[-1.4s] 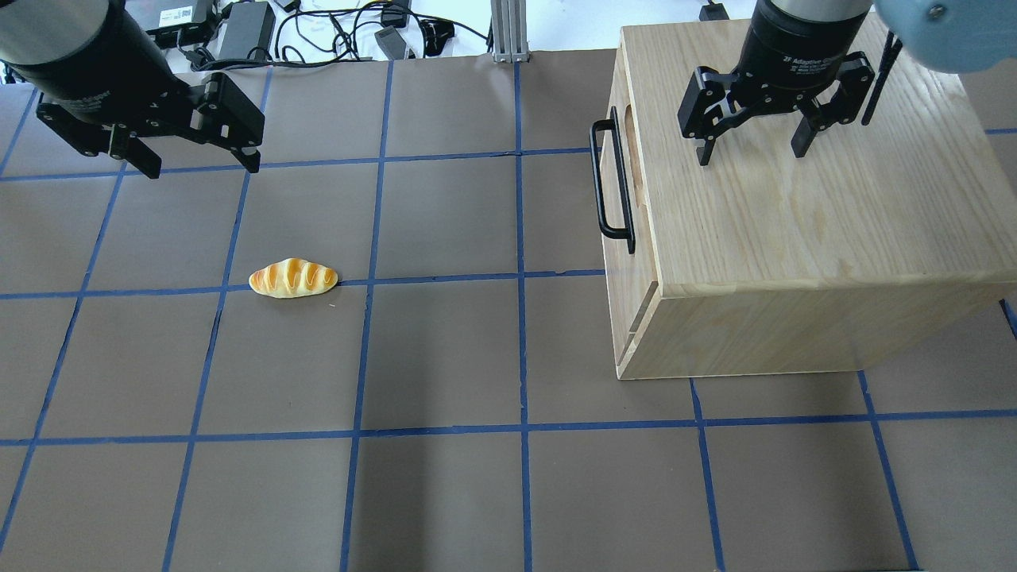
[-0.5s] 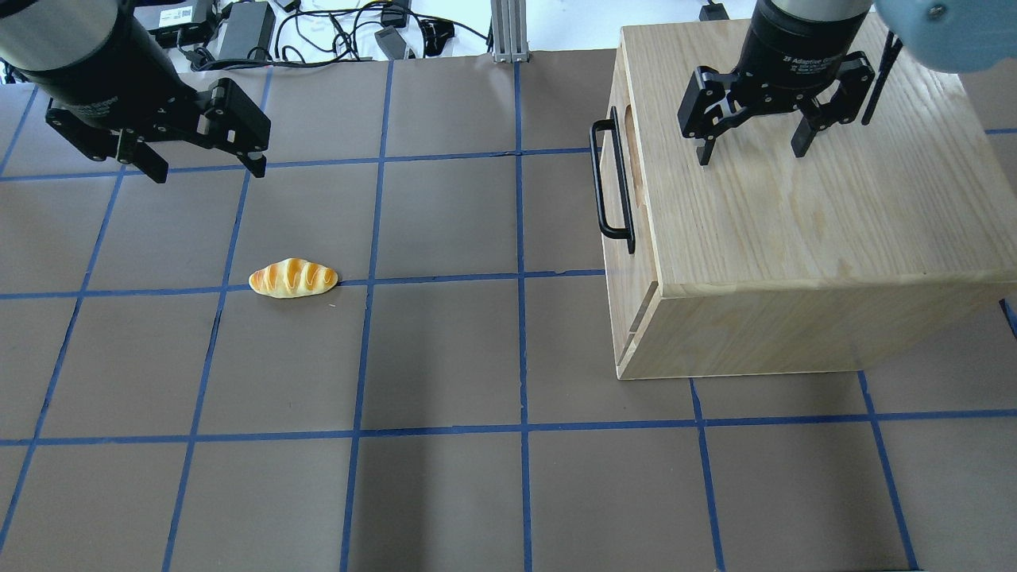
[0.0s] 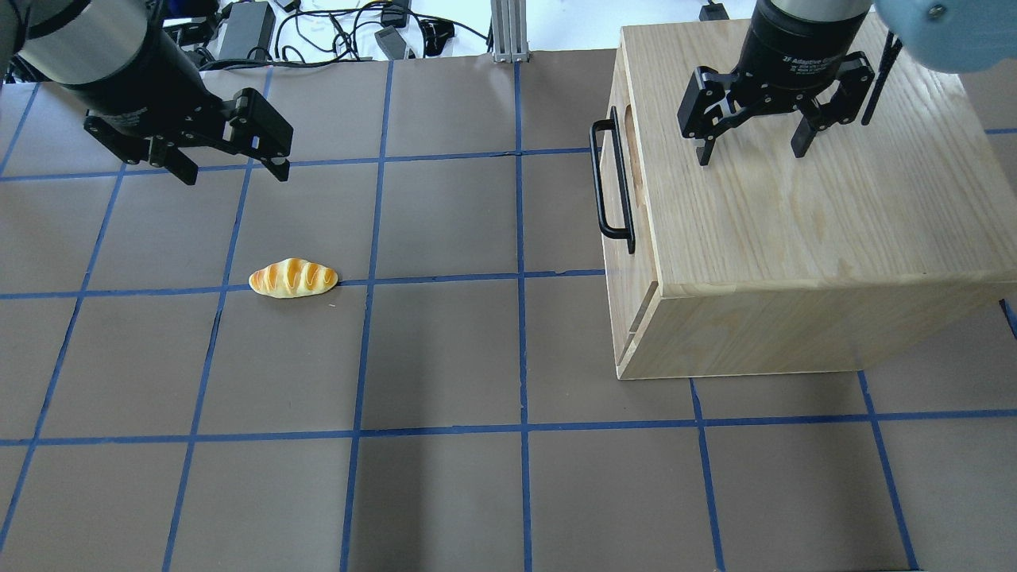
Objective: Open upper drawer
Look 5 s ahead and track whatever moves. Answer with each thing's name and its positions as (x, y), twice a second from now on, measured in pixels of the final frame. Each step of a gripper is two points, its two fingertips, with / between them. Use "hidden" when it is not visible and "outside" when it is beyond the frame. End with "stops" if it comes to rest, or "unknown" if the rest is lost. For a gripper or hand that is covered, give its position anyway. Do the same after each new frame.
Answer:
robot's left gripper: (198, 178)/(283, 175) (298, 181)/(377, 162) (408, 185)/(478, 158) (499, 194)/(560, 154) (536, 197)/(591, 149) (552, 204)/(606, 154) (554, 212)/(608, 163) (552, 216)/(607, 170) (541, 214)/(601, 176) (534, 209)/(599, 177) (528, 210)/(593, 182)

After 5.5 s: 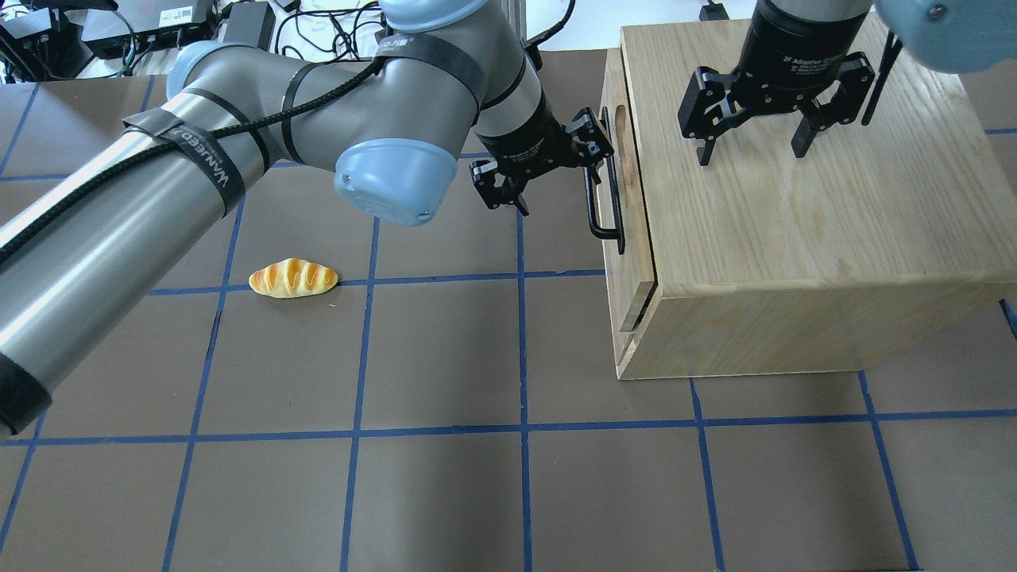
wooden drawer with black handle: (750, 186) (748, 186) (741, 186) (733, 187) (716, 188) (703, 188) (694, 188) (686, 188) (670, 189) (649, 189) (633, 190)
robot's left gripper: (529, 208)/(594, 179) (531, 208)/(595, 181) (523, 213)/(589, 192) (509, 207)/(574, 187) (490, 210)/(556, 193) (482, 206)/(547, 191) (476, 208)/(541, 198) (469, 205)/(534, 197) (453, 195)/(517, 191) (433, 203)/(495, 202) (416, 198)/(477, 201)

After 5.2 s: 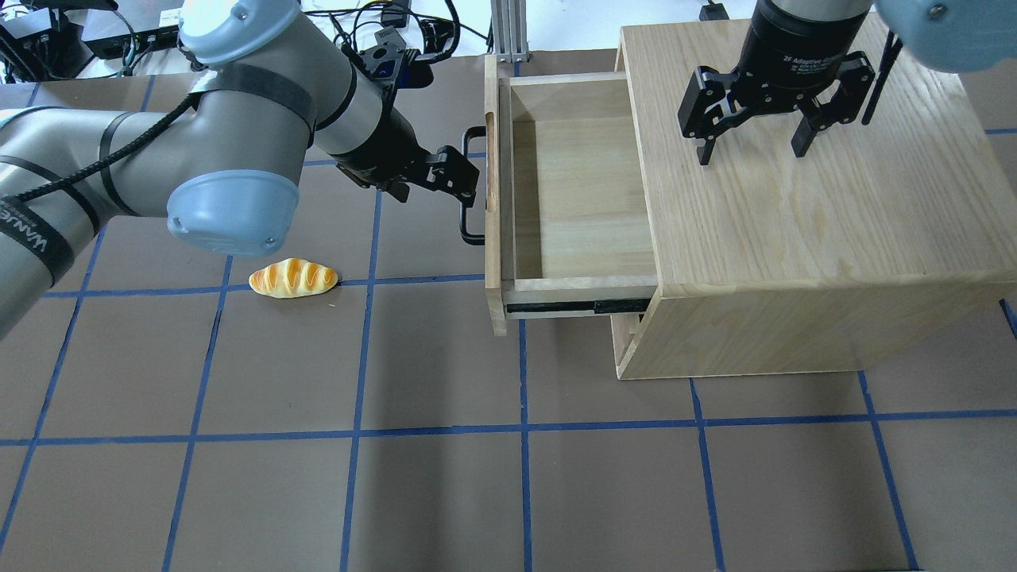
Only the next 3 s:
wooden drawer with black handle: (623, 191) (608, 191) (598, 191) stops
robot's left gripper: (410, 196)/(470, 200) (394, 190)/(454, 197) (387, 187)/(446, 197) (375, 171)/(436, 178) (283, 156)/(357, 161) (181, 160)/(266, 161) (163, 164)/(253, 163)

